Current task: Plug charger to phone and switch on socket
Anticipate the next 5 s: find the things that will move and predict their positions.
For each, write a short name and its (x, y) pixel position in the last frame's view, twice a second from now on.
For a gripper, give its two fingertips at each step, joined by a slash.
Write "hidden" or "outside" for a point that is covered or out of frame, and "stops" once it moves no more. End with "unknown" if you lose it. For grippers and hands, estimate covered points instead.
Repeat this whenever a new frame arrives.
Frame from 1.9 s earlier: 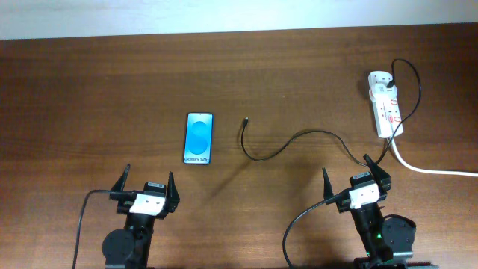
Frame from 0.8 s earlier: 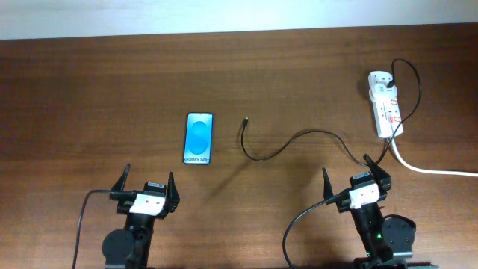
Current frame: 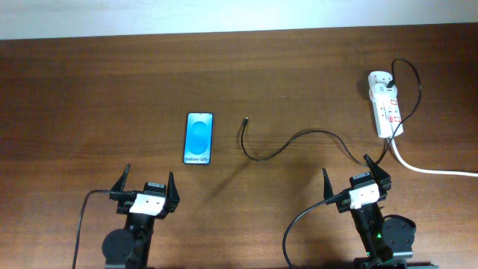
robot's left gripper: (130, 167)/(170, 174) (130, 167)/(170, 174) (130, 167)/(170, 174) (130, 167)/(170, 174) (130, 167)/(170, 174) (130, 167)/(170, 174) (130, 167)/(170, 174) (137, 162)/(177, 172) (139, 145)/(180, 159) (148, 108)/(185, 123) (167, 90)/(198, 101)

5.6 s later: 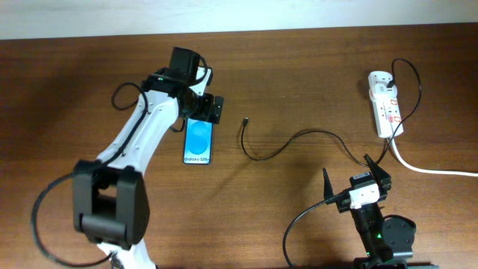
blue-screen smartphone: (199, 138) (199, 138) (199, 138) (198, 138) (198, 138) (199, 137) (199, 137) (200, 133) (200, 126) (202, 123) (216, 130)
robot's left gripper: (185, 108)/(217, 114) (184, 129)/(216, 132) (184, 134)/(215, 138) (181, 139)/(212, 139) (185, 138)/(215, 139) (187, 138)/(213, 139) (187, 138)/(213, 139) (188, 133)/(213, 134) (188, 125)/(213, 125) (191, 124)/(216, 124) (213, 132)/(237, 125)

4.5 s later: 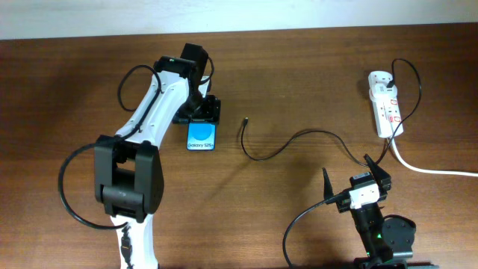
blue-screen smartphone: (202, 123) (216, 130) (229, 132) (238, 126) (237, 119) (224, 120) (208, 126) (195, 129) (202, 129) (207, 129) (217, 129)
robot's left gripper: (191, 124)/(216, 124) (213, 132)/(237, 125) (225, 138)/(244, 120) (232, 138)/(248, 115) (232, 129)/(241, 102) (225, 131)/(234, 103) (205, 140)/(217, 115) (188, 141)/(203, 119) (192, 139)/(210, 119) (198, 140)/(213, 119) (207, 139)/(220, 117)
robot's right gripper: (325, 168)/(364, 155) (325, 168)/(364, 155) (325, 168)/(364, 155) (325, 168)/(364, 155) (325, 168)/(364, 155) (325, 168)/(364, 155) (325, 168)/(364, 155) (324, 164)/(363, 150) (333, 151)/(363, 150) (306, 129)/(329, 130) (285, 123)/(298, 130)

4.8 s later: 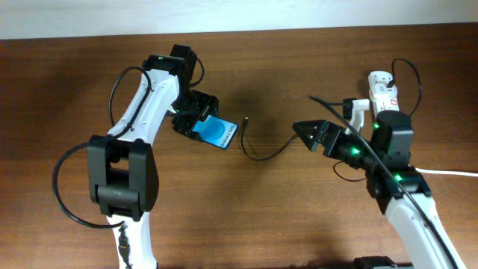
blue-screen smartphone: (211, 129) (226, 129) (239, 136) (245, 136) (252, 139) (252, 137) (252, 137) (252, 142) (265, 133) (282, 110) (290, 93)
robot's left gripper: (202, 140)/(216, 118) (218, 139)/(230, 117) (231, 145)/(245, 123) (238, 146)/(253, 124) (244, 149)/(259, 127) (246, 147)/(260, 125) (246, 147)/(260, 125) (247, 145)/(261, 124) (254, 134)/(256, 130) (254, 115)/(263, 106) (260, 98)/(269, 88)
robot's right gripper: (294, 125)/(313, 131) (262, 130)/(274, 137) (252, 132)/(266, 141) (255, 135)/(268, 144) (255, 137)/(264, 143) (257, 138)/(262, 142) (258, 139)/(261, 141) (258, 140)/(259, 141) (260, 141)/(260, 141) (287, 115)/(287, 115) (301, 99)/(301, 99)

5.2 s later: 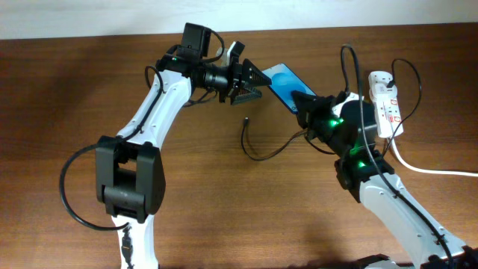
blue-screen smartphone: (290, 89) (277, 91) (275, 90) (274, 89) (273, 88) (273, 88) (272, 87) (271, 87) (261, 83) (231, 77) (193, 77)
robot's left gripper: (261, 93)/(270, 81) (263, 89)/(269, 77) (265, 88)/(269, 79) (268, 85)/(269, 82) (268, 85)/(269, 83) (269, 84)/(270, 82) (274, 88)/(276, 84) (275, 86)/(276, 83) (272, 85)/(272, 83) (234, 77)/(235, 76) (196, 71)/(196, 71)
robot's right gripper: (294, 94)/(293, 95) (278, 99)/(278, 99) (275, 96)/(275, 97) (275, 95)/(275, 95) (275, 95)/(275, 95) (275, 94)/(275, 94) (271, 95)/(271, 95) (272, 94)/(272, 95) (273, 89)/(270, 101) (276, 88)/(283, 109) (261, 109)/(284, 114)

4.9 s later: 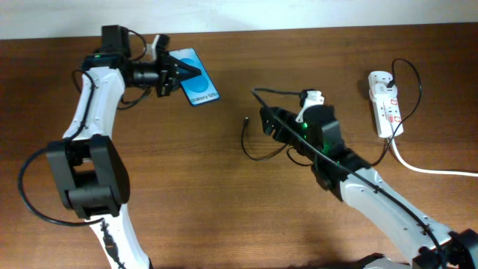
blue-screen smartphone: (194, 77) (189, 76) (180, 75) (172, 73) (167, 72) (167, 72) (178, 74) (193, 75) (199, 75) stops
black charger cable: (335, 135) (335, 135) (335, 135) (335, 135) (335, 135) (334, 135) (331, 133) (323, 132) (318, 131) stops
robot's left gripper: (199, 73)/(199, 72) (196, 72)/(196, 71) (174, 68)/(174, 68) (173, 69)/(173, 68) (173, 69)/(173, 68) (173, 69)/(173, 68) (185, 70)/(185, 70) (199, 72)/(200, 71) (206, 72)/(206, 71) (206, 72)/(206, 71) (210, 74)/(210, 73)
robot's right gripper: (263, 111)/(284, 117) (252, 101)/(267, 103) (241, 120)/(249, 122) (237, 129)/(248, 132) (234, 128)/(244, 131) (238, 131)/(238, 131) (237, 123)/(237, 123) (219, 141)/(219, 141) (215, 129)/(215, 129) stops

